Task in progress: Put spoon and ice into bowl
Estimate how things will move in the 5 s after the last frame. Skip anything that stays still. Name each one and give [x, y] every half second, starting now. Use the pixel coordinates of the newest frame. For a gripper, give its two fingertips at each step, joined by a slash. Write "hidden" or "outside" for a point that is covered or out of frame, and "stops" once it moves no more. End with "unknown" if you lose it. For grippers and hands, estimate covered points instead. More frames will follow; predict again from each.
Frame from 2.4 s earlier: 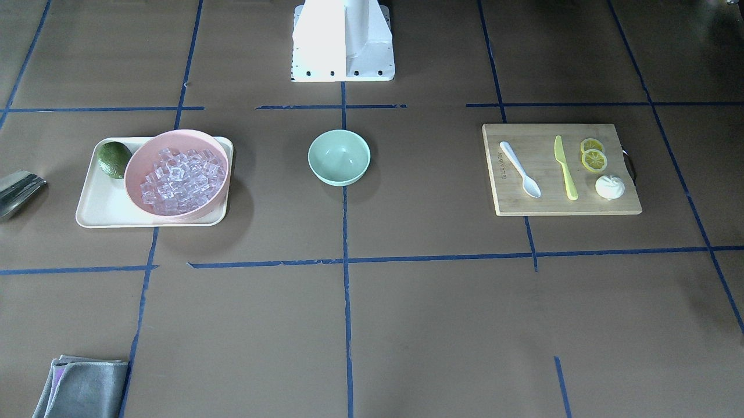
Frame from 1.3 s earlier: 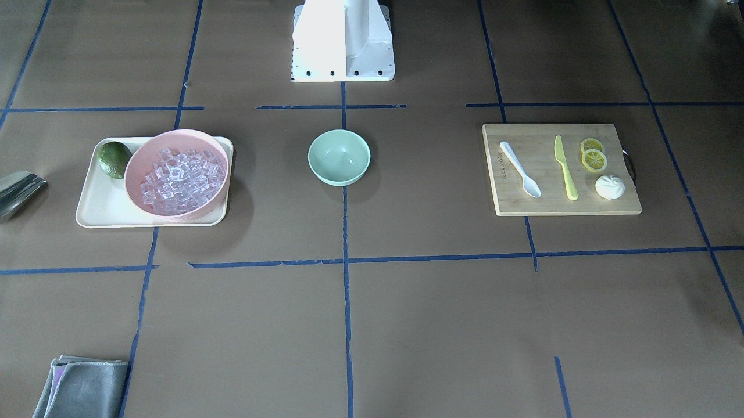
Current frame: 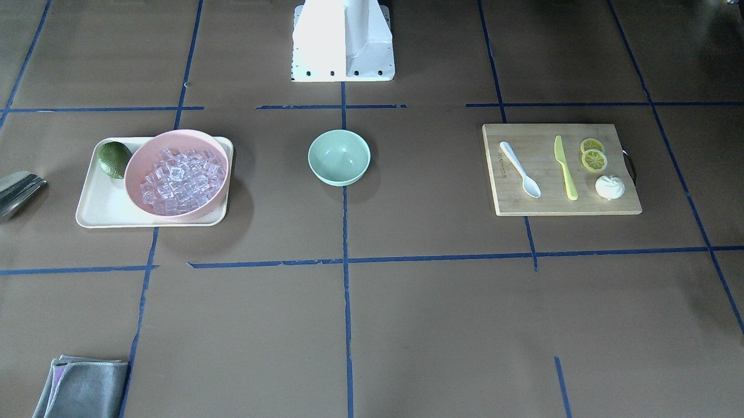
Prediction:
white plastic spoon: [521, 170] [521, 170] [521, 170] [521, 170] [521, 170] [521, 170] [521, 170] [521, 170] [522, 170] [521, 168] [498, 149]
robot's left gripper: outside outside/[712, 146] [677, 151]/[634, 152] [600, 153]/[560, 159] [563, 163]/[526, 171] [540, 168]/[506, 176] [533, 169]/[503, 176] [532, 168]/[506, 174] [531, 169]/[509, 174] [522, 169]/[517, 171] [517, 144]/[511, 146]

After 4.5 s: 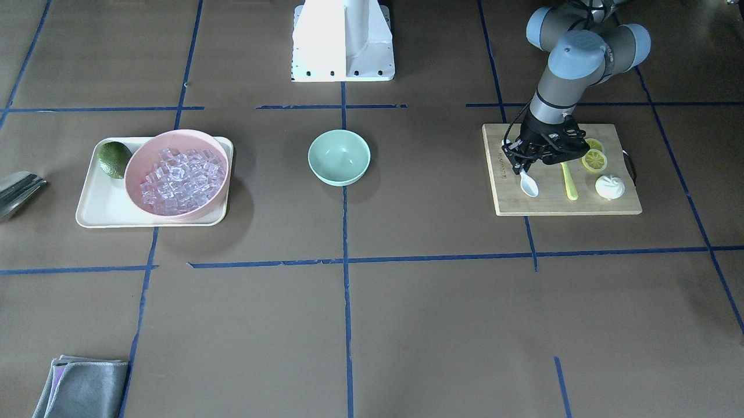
white plastic spoon: [522, 170] [499, 150] [456, 133] [406, 130] [359, 128] [349, 138] [339, 147] stops
robot's left gripper: [522, 170]/[517, 171] [518, 146]/[512, 147] [454, 136]/[448, 136] [392, 118]/[385, 118] [362, 131]/[355, 131] [349, 138]/[343, 138] [357, 136]/[329, 136] [399, 140]/[357, 141] [477, 132]/[432, 129] [518, 136]/[471, 133] [534, 139]/[486, 135]
robot's right gripper: outside outside outside [12, 165]/outside [75, 169]/[30, 173] [91, 170]/[46, 173] [105, 168]/[59, 172] [144, 174]/[97, 177] [186, 174]/[141, 177] [193, 178]/[149, 179] [195, 177]/[153, 177]

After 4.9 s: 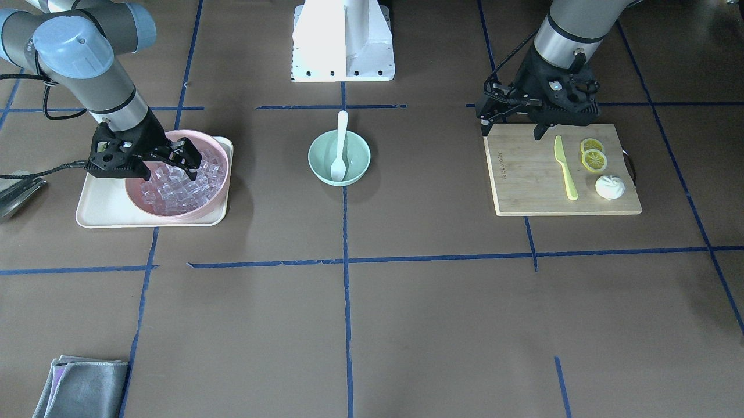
clear ice cube: [176, 173] [176, 173] [176, 173] [197, 165] [243, 148] [286, 134] [322, 133] [329, 147] [330, 163] [331, 174] [331, 174]
robot's left gripper: [533, 138]/[485, 135] [536, 139]/[488, 136] [537, 139]/[489, 136] [539, 139]/[491, 136] [598, 142]/[549, 136] [650, 139]/[599, 140] [689, 138]/[639, 145] outside/[706, 143] outside outside outside
robot's right gripper: [194, 178]/[150, 178] [195, 176]/[158, 176] [185, 176]/[171, 176] [189, 163]/[177, 163] [230, 144]/[218, 145] [300, 135]/[289, 137] [334, 135]/[323, 137] [341, 135]/[317, 138] [334, 139]/[289, 145] [238, 163]/[185, 172] [94, 183]/[33, 195]

